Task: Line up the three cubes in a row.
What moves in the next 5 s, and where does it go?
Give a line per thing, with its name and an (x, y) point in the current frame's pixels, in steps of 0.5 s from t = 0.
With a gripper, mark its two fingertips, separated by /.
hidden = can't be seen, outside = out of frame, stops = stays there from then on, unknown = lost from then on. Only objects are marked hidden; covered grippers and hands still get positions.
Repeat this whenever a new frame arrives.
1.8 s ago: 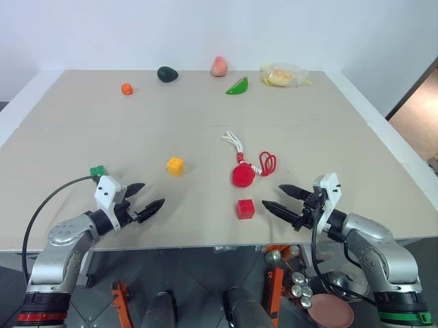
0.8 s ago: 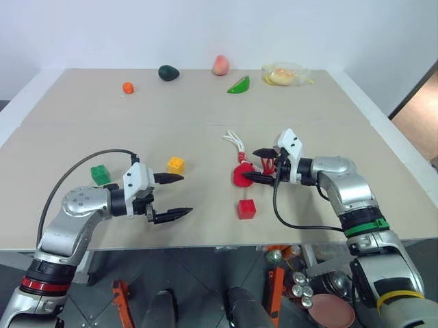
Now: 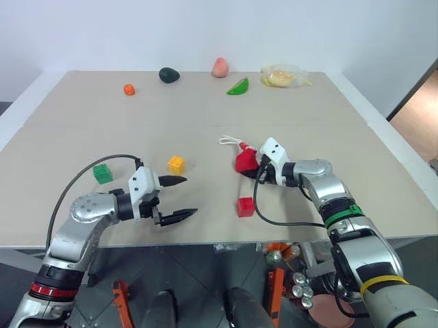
red and white pendant with cord: (246, 156) (331, 144) (351, 151) (341, 151) (331, 147) stops
red cube: (246, 208) (246, 208) (246, 208) (246, 208) (246, 208) (246, 208) (246, 208) (246, 208) (246, 206) (248, 187) (248, 193)
left gripper: (188, 179)/(198, 209) (198, 181)/(207, 211) (202, 180)/(212, 210) (202, 181)/(212, 211) (197, 182)/(208, 213) (192, 185)/(202, 216) (188, 189)/(195, 221) (185, 192)/(190, 225) (185, 190)/(191, 223) (181, 190)/(188, 222) (177, 191)/(185, 223)
right gripper: (249, 159)/(240, 172) (331, 143)/(321, 151) (353, 146)/(339, 152) (334, 134)/(313, 146) (311, 141)/(293, 160) (293, 162)/(282, 185) (270, 179)/(266, 204) (248, 193)/(249, 221) (246, 201)/(245, 215) (249, 182)/(249, 196) (249, 187)/(249, 202)

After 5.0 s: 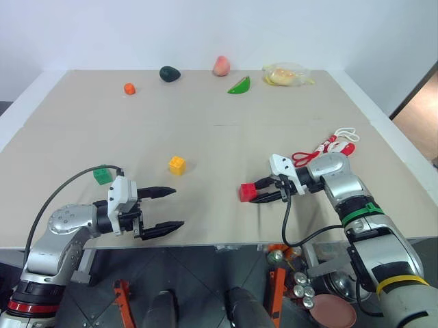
green cube: (101, 175) (101, 175) (101, 175) (101, 175) (101, 175) (101, 175) (101, 173) (102, 173) (103, 172) (123, 152) (183, 159)
left gripper: (177, 191)/(185, 223) (176, 190)/(185, 222) (176, 190)/(185, 221) (177, 188)/(185, 219) (174, 191)/(185, 220) (123, 176)/(149, 182) (99, 175)/(129, 178) (89, 175)/(120, 176) (93, 171)/(116, 173) (116, 152)/(136, 151) (183, 156)/(196, 167)
right gripper: (249, 187)/(249, 202) (252, 189)/(253, 203) (254, 189)/(255, 205) (252, 184)/(254, 214) (274, 149)/(273, 178) (246, 121)/(242, 152) (234, 145)/(228, 176) (229, 154)/(223, 184) (230, 152)/(223, 181) (243, 155)/(236, 184) (268, 180)/(259, 208)

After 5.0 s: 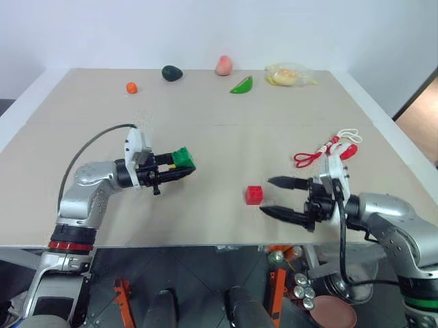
green cube: (183, 159) (199, 187) (214, 191) (218, 195) (220, 195) (218, 199) (217, 202) (216, 202) (215, 199) (221, 194) (224, 192)
left gripper: (183, 156)/(196, 167) (201, 181)/(207, 196) (216, 184)/(221, 200) (219, 189)/(224, 205) (222, 181)/(226, 204) (217, 190)/(217, 217) (205, 193)/(206, 221) (208, 190)/(212, 214) (216, 192)/(220, 208) (222, 189)/(226, 202) (225, 187)/(229, 201)
right gripper: (268, 180)/(259, 208) (283, 194)/(273, 221) (281, 193)/(272, 219) (278, 190)/(268, 217) (278, 188)/(268, 214) (276, 183)/(267, 210) (274, 179)/(265, 206) stops

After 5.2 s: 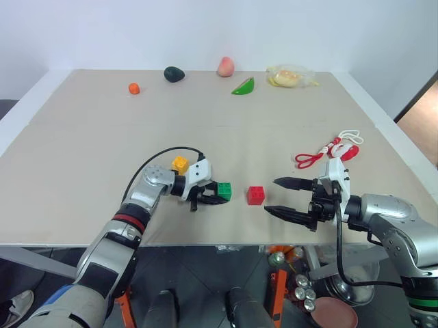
left gripper: (224, 187)/(229, 201) (223, 191)/(228, 206) (223, 187)/(227, 202) (223, 186)/(227, 212) (223, 186)/(228, 213) (225, 182)/(230, 209) (227, 179)/(232, 205) (235, 167)/(240, 194) (209, 120)/(229, 142) (166, 136)/(192, 146) (165, 147)/(186, 155)
right gripper: (273, 181)/(264, 207) (272, 180)/(264, 206) (272, 180)/(264, 206) (272, 179)/(263, 206) (272, 178)/(263, 205) (272, 178)/(263, 205) (272, 178)/(263, 205) (271, 179)/(263, 206) (271, 179)/(262, 206) (268, 178)/(258, 205) (267, 170)/(256, 196)

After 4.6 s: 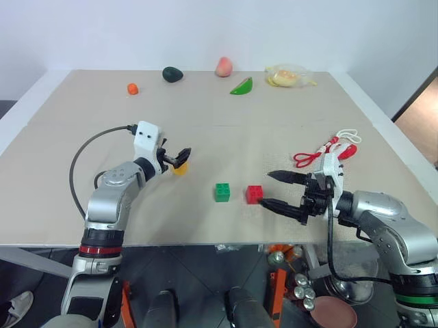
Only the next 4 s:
yellow cube: (179, 165) (176, 164) (172, 162) (176, 169) (182, 182) (188, 194) (188, 191) stops
left gripper: (166, 139)/(191, 148) (165, 150)/(185, 157) (163, 160)/(180, 166) (169, 169)/(181, 176) (178, 180)/(185, 190) (188, 191)/(190, 204) (189, 186)/(191, 204) (171, 176)/(176, 200) (142, 169)/(151, 191)
right gripper: (267, 174)/(257, 200) (267, 169)/(256, 195) (268, 164)/(255, 190) (268, 165)/(256, 191) (270, 168)/(258, 194) (271, 172)/(261, 197) (271, 171)/(261, 197) (271, 168)/(261, 195) (271, 166)/(261, 193)

